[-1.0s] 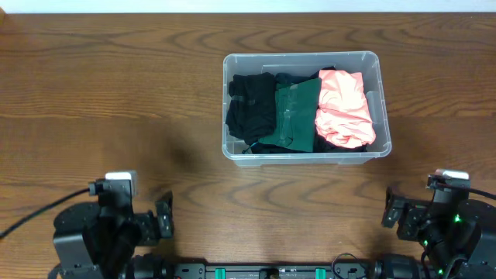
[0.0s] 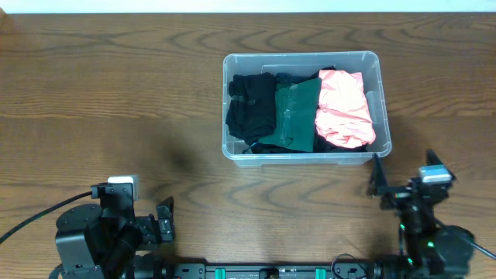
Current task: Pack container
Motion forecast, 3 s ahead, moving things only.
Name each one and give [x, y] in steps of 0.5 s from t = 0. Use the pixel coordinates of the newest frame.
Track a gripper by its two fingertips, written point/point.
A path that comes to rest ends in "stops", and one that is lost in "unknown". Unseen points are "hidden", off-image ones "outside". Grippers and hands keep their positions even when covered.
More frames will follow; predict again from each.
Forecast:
robot's left gripper: [126, 194]/[171, 194] [126, 194]/[171, 194] [126, 194]/[171, 194] [132, 167]/[176, 172] [144, 153]/[184, 159] [154, 152]/[194, 162] [154, 153]/[194, 162]
robot's right gripper: [374, 152]/[424, 148] [358, 157]/[401, 152] stops

